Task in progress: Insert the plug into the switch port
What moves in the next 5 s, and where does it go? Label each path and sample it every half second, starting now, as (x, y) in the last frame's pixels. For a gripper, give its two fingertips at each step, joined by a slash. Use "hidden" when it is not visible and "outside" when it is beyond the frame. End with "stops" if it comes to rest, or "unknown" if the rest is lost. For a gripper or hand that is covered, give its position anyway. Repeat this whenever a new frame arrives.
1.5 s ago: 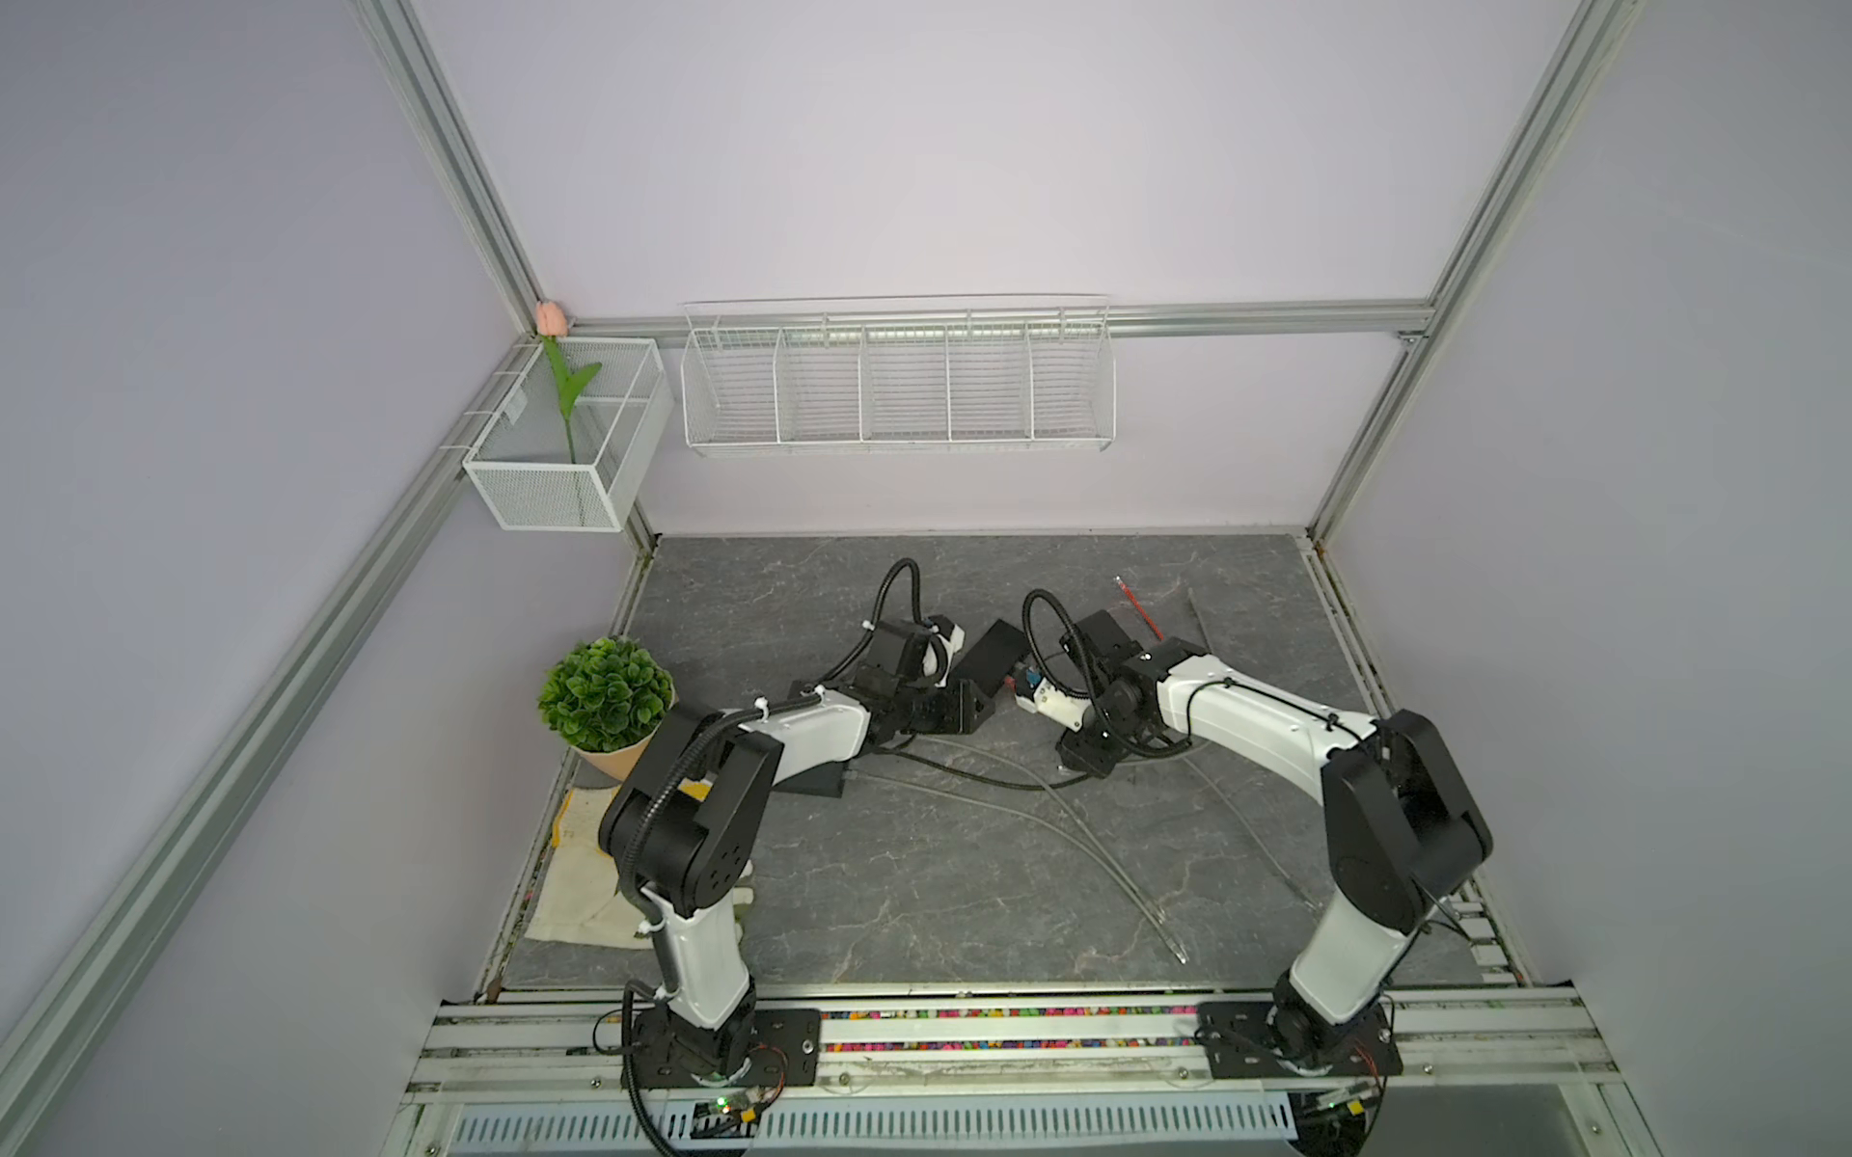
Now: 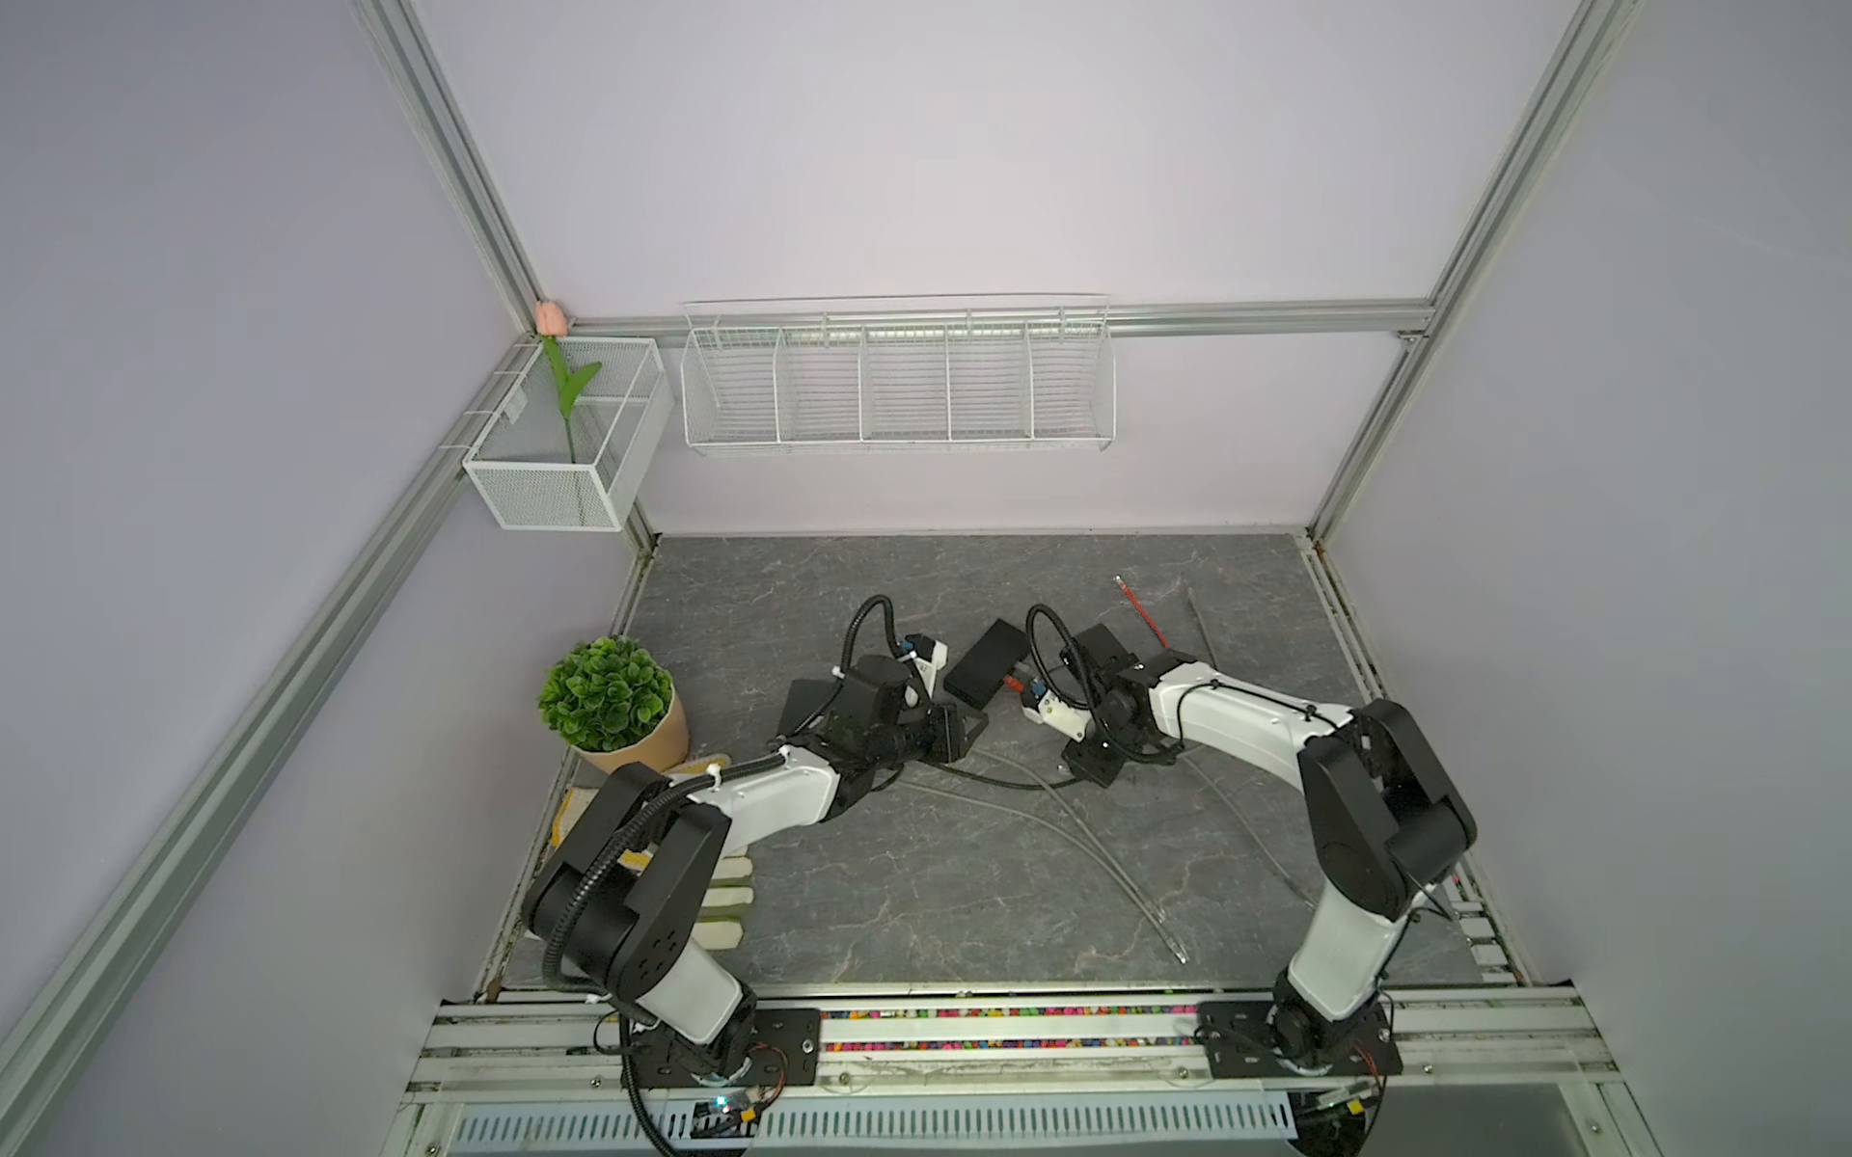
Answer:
left gripper: (984, 720)/(969, 746) (984, 720)/(969, 746) (981, 709)/(969, 735) (1004, 699)/(996, 725) (1027, 689)/(1023, 715) (1050, 680)/(1050, 706) (1055, 686)/(1053, 707) (1052, 695)/(1049, 709) (1043, 697)/(1040, 706) stops
right gripper: (1062, 755)/(1077, 775) (1056, 752)/(1071, 772) (1074, 735)/(1088, 755) (1068, 729)/(1080, 746) (1062, 723)/(1073, 738) (1056, 717)/(1065, 729) (1053, 716)/(1061, 726) (1058, 713)/(1064, 723) (1065, 725)/(1075, 743) (1062, 736)/(1077, 762) (1050, 732)/(1067, 758)

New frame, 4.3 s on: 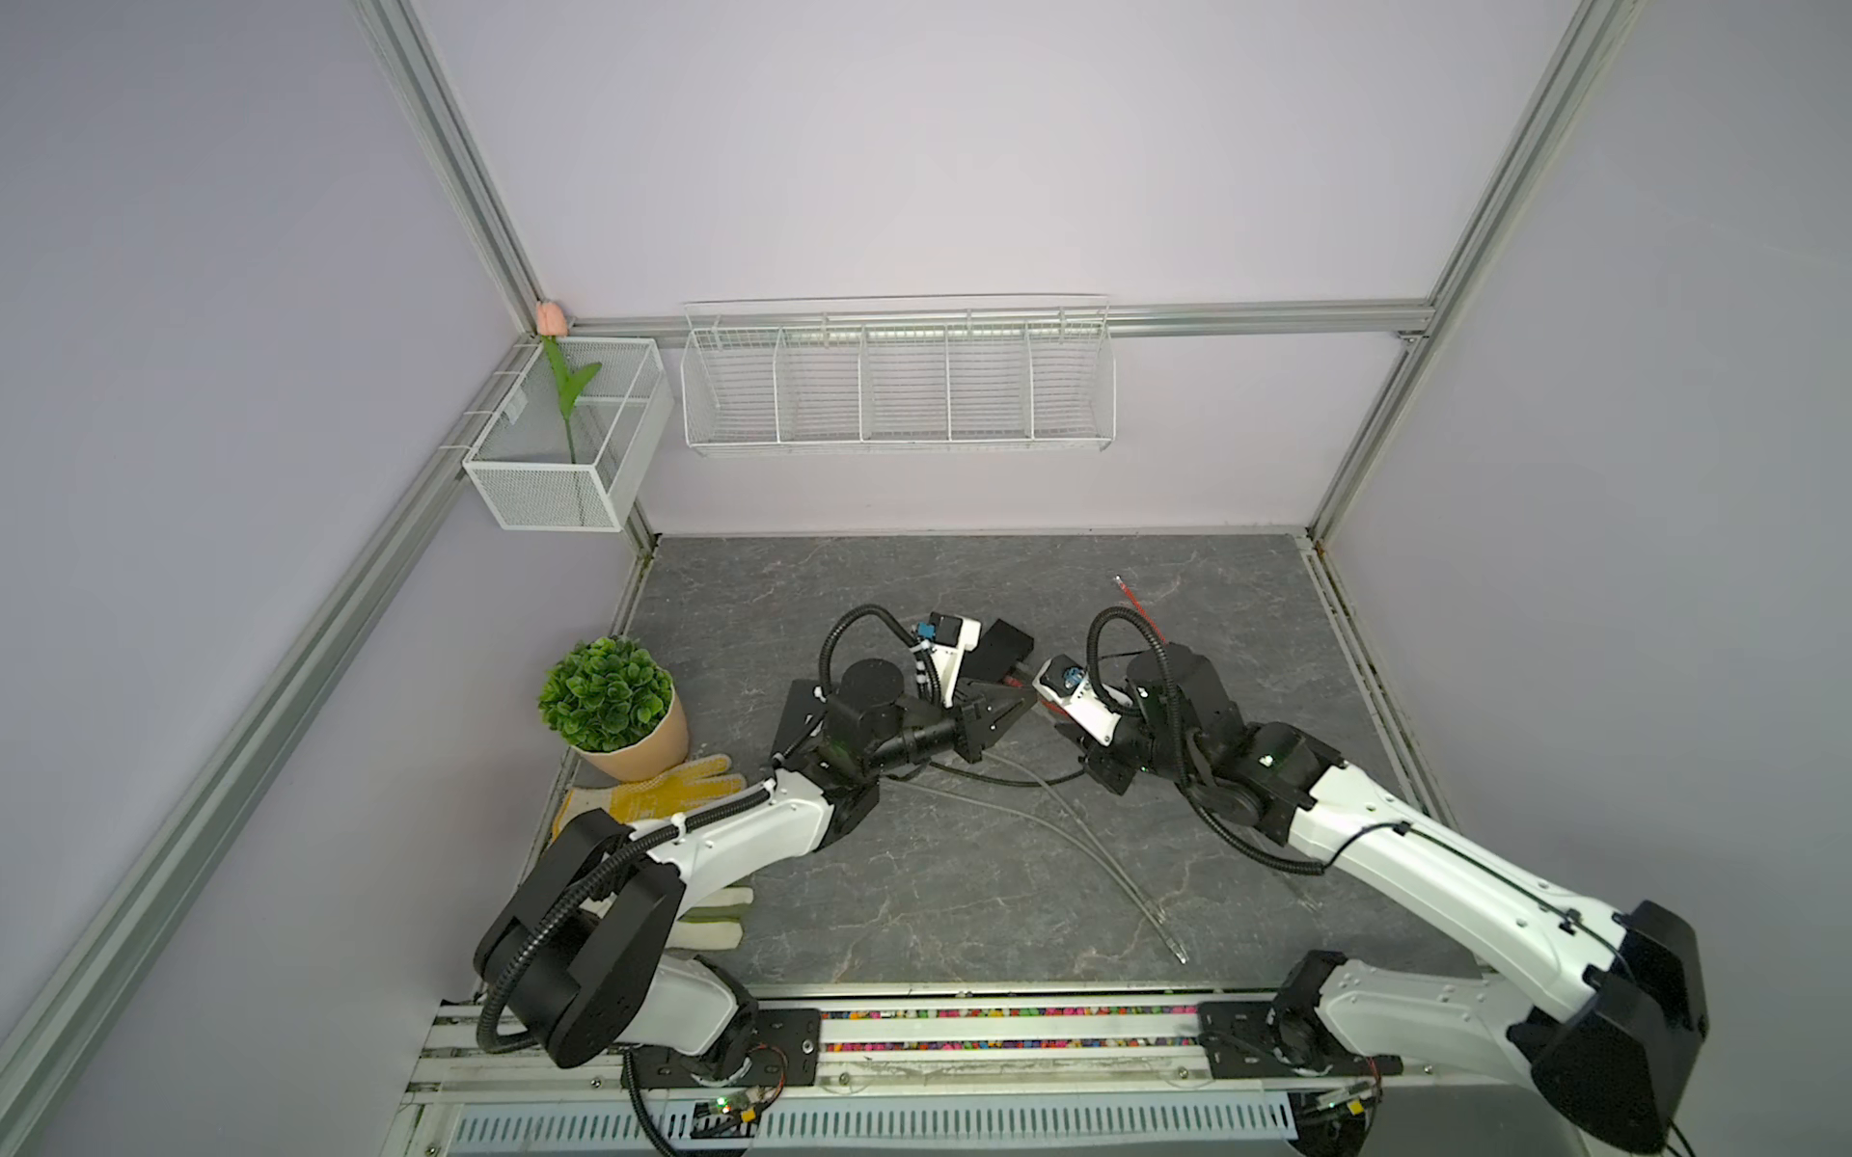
left gripper: (1036, 694)/(1033, 703) (1034, 697)/(1031, 705) (1031, 697)/(1028, 706) (1023, 695)/(1020, 703) (1024, 692)/(1021, 705) (1024, 689)/(1022, 706) (1024, 688)/(1022, 706) (1022, 686)/(1019, 706) (959, 660)/(956, 692) (929, 642)/(924, 670) (948, 642)/(941, 667)
right gripper: (1068, 738)/(1082, 764) (1053, 733)/(1070, 759) (1048, 734)/(1065, 760) (1043, 730)/(1058, 754) (1032, 726)/(1051, 752) (1035, 724)/(1053, 750) (1036, 723)/(1053, 749) (1038, 725)/(1053, 749) (1044, 717)/(1056, 733) (1028, 708)/(1038, 720) (1020, 703)/(1029, 717)

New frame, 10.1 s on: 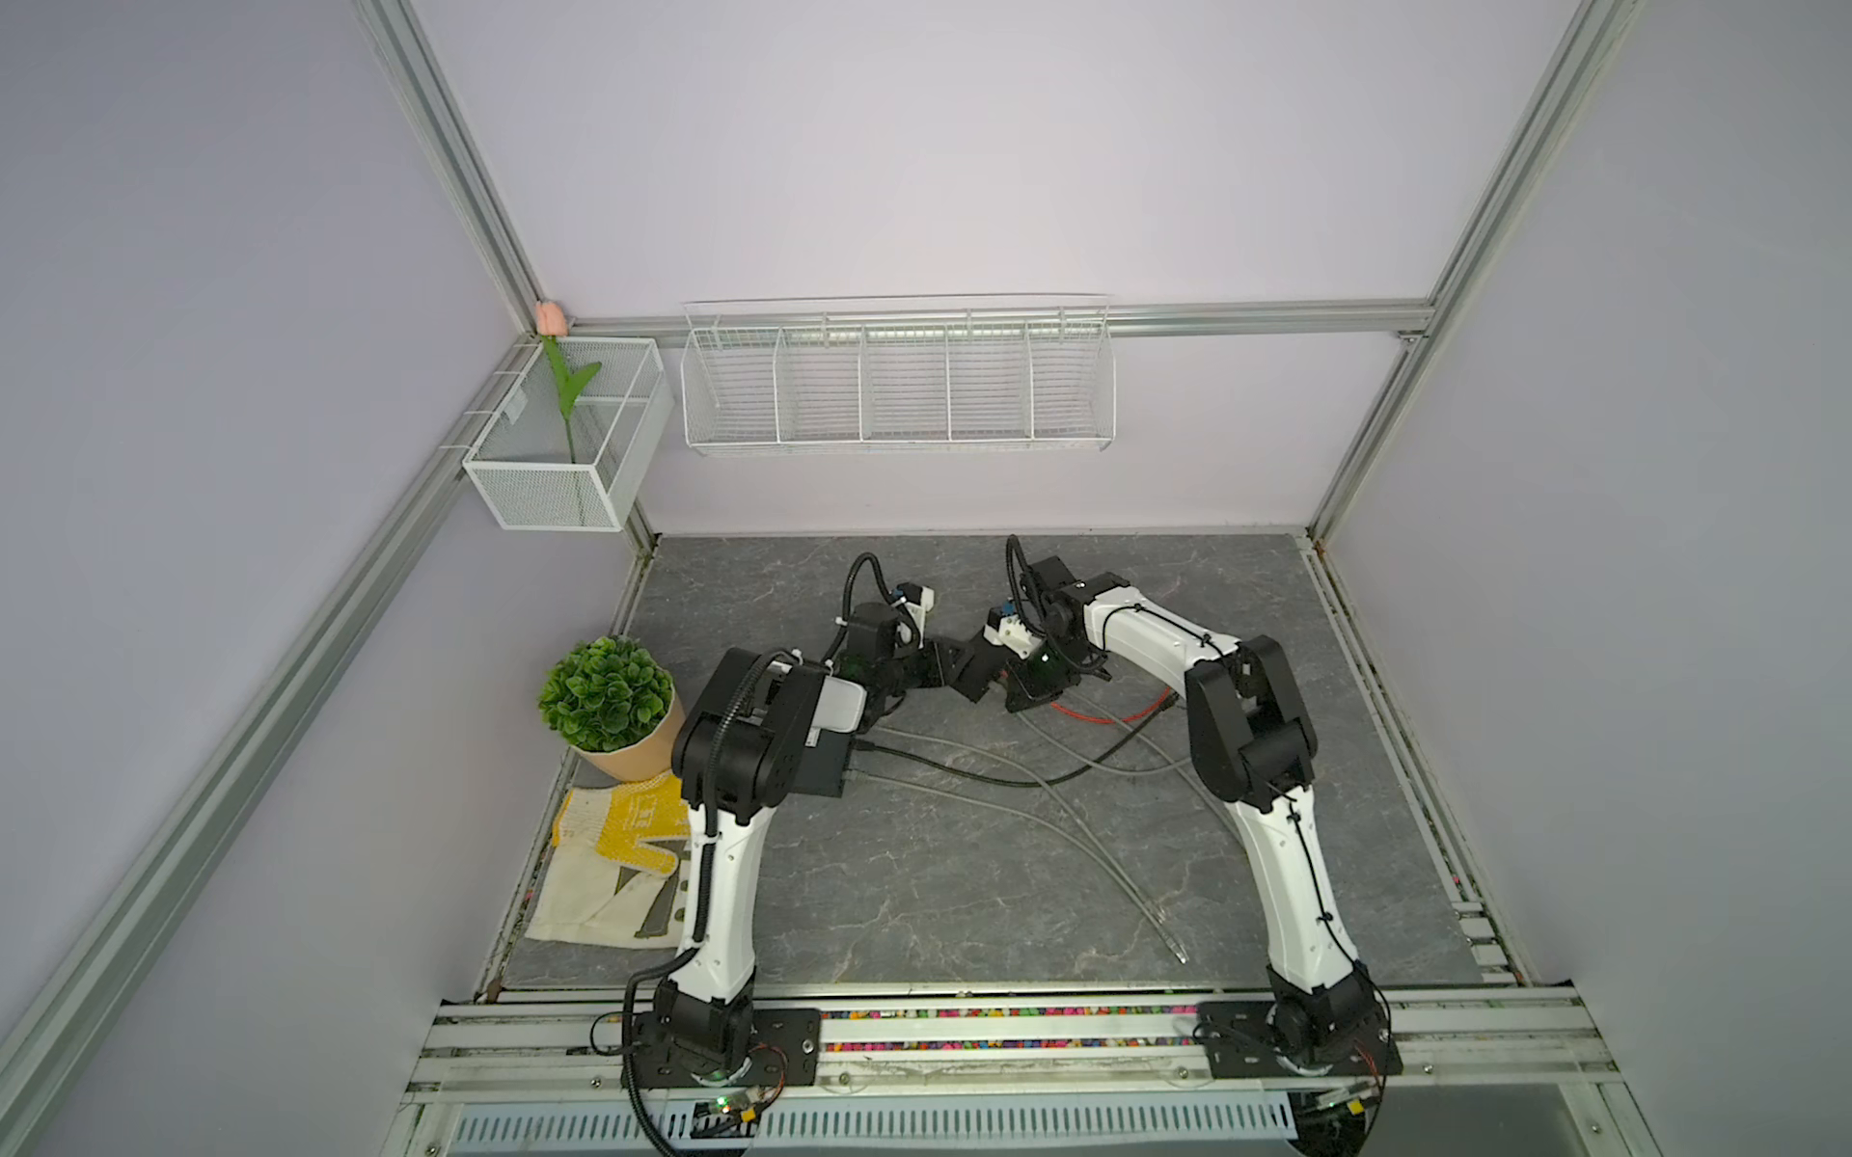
left gripper: (969, 645)/(961, 677) (967, 645)/(958, 677) (950, 646)/(942, 677) (912, 646)/(906, 677) (854, 677)/(857, 714) (743, 708)/(787, 724) (707, 736)/(766, 726) (692, 759)/(755, 736) stops
right gripper: (1001, 691)/(1010, 703) (1001, 688)/(1010, 700) (1000, 680)/(1010, 694) (1041, 662)/(1057, 685) (1148, 687)/(1176, 716) (1231, 753)/(1281, 765) (1235, 765)/(1297, 767) (1216, 769)/(1280, 759) (1218, 766)/(1282, 756) (1195, 773)/(1261, 757) (1213, 765)/(1281, 754)

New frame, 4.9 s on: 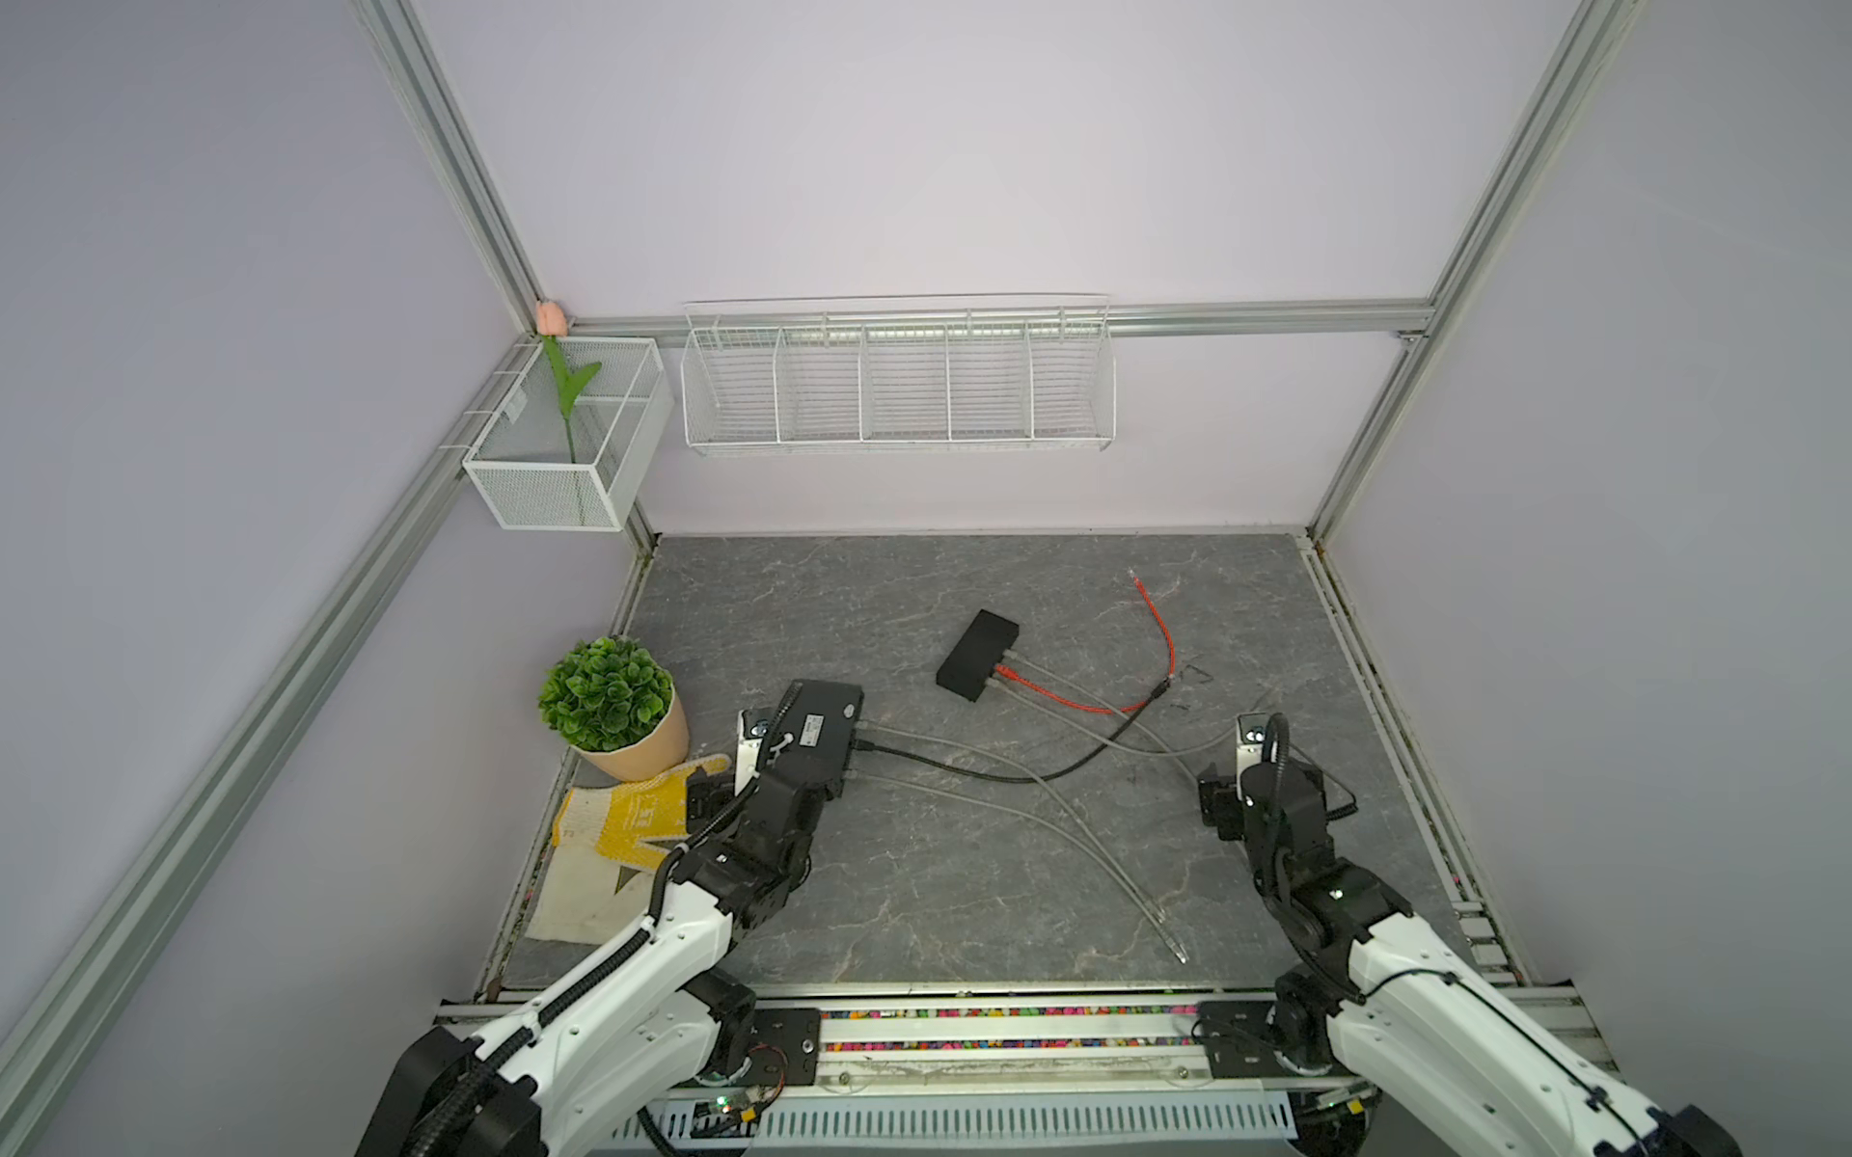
right gripper: (1204, 767)/(1270, 752) (1252, 759)/(1323, 764) (1224, 765)/(1295, 758) (1188, 770)/(1258, 748) (1198, 759)/(1269, 743) (1206, 748)/(1279, 740) (1208, 741)/(1283, 738) stops

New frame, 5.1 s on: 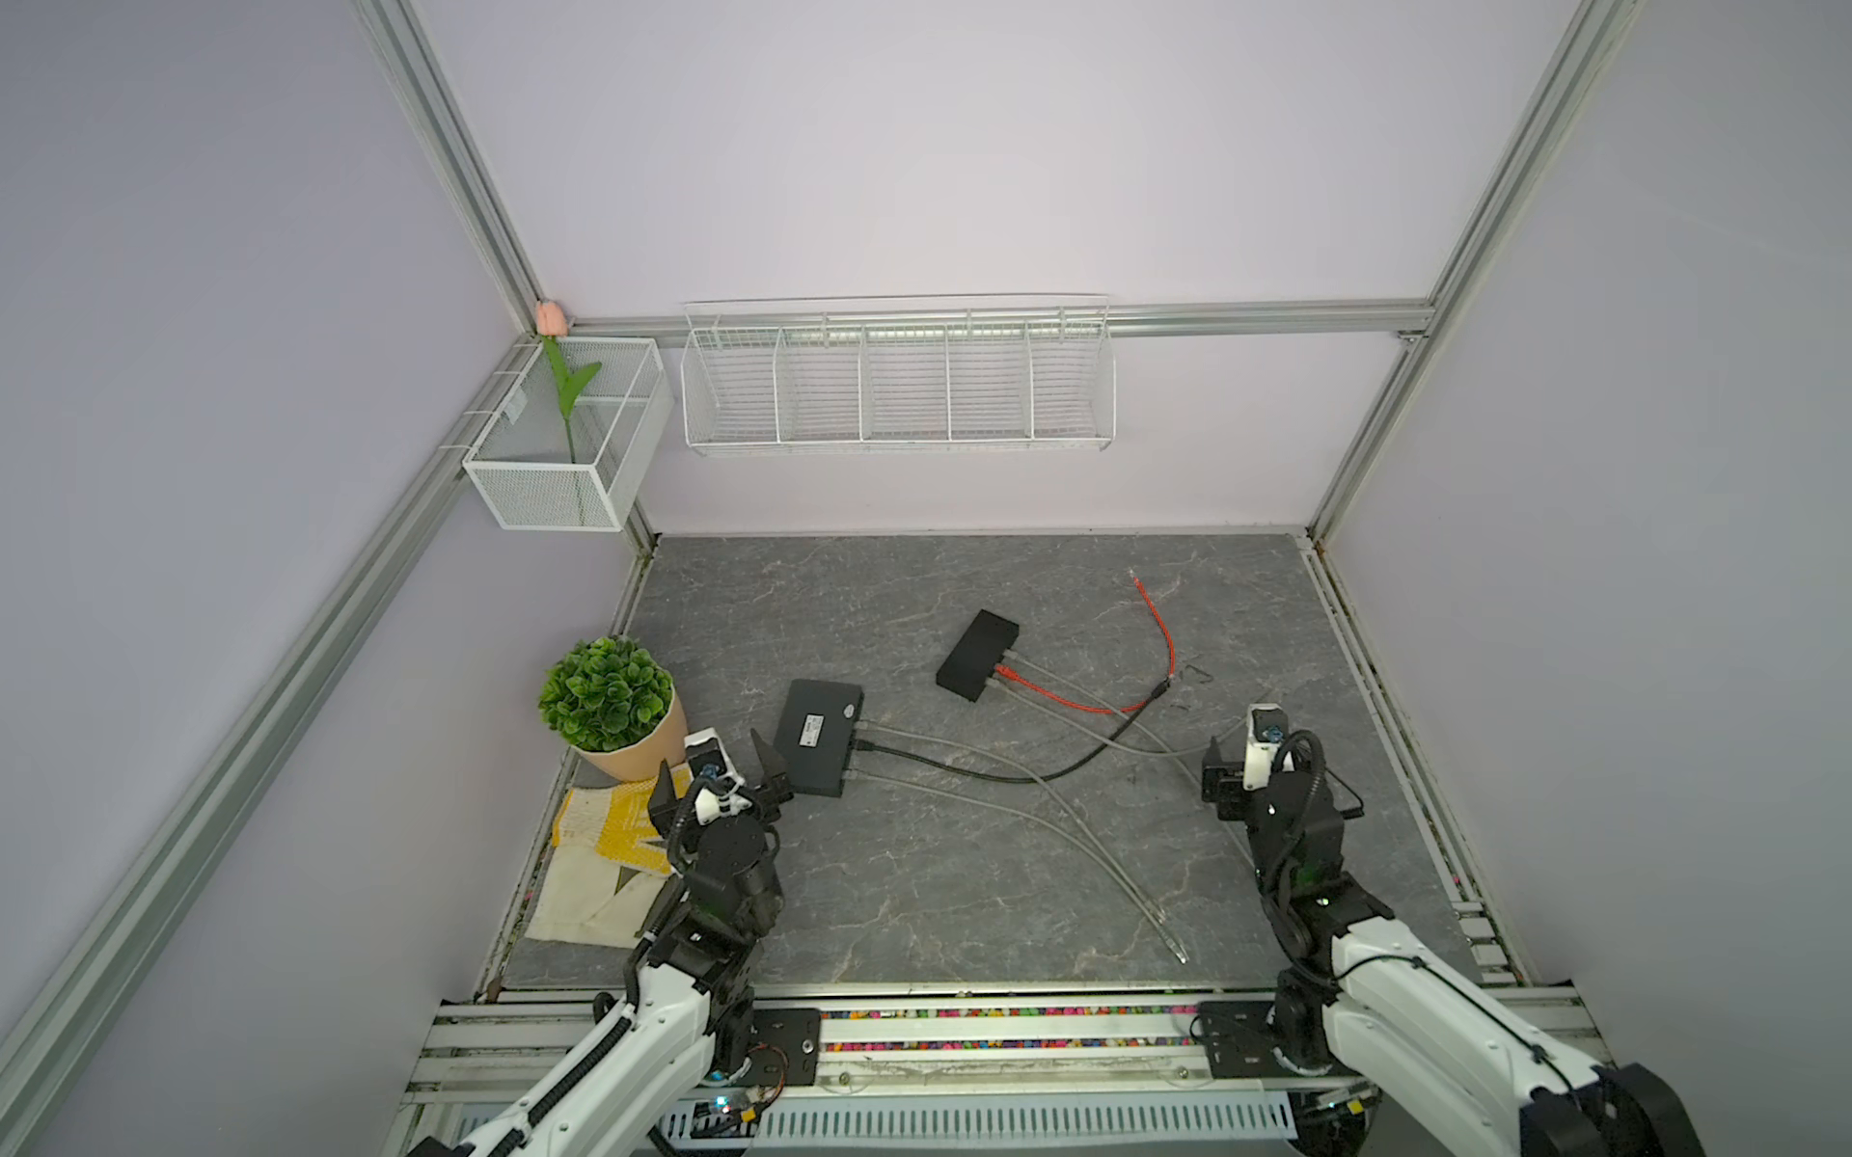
left gripper: (663, 761)/(752, 729) (660, 757)/(748, 724) (657, 753)/(745, 718) (663, 749)/(747, 714) (663, 744)/(744, 707) (666, 737)/(750, 702) (681, 729)/(763, 698) (695, 720)/(778, 698) (706, 709)/(793, 700) (696, 705)/(782, 692) (688, 702)/(772, 681)
right gripper: (1213, 735)/(1293, 735) (1214, 725)/(1295, 727) (1215, 716)/(1296, 719) (1224, 712)/(1305, 720) (1234, 712)/(1315, 723) (1231, 710)/(1312, 721) (1205, 713)/(1286, 713) (1190, 712)/(1271, 706) (1186, 709)/(1268, 703) (1197, 687)/(1278, 686) (1196, 690)/(1280, 689)

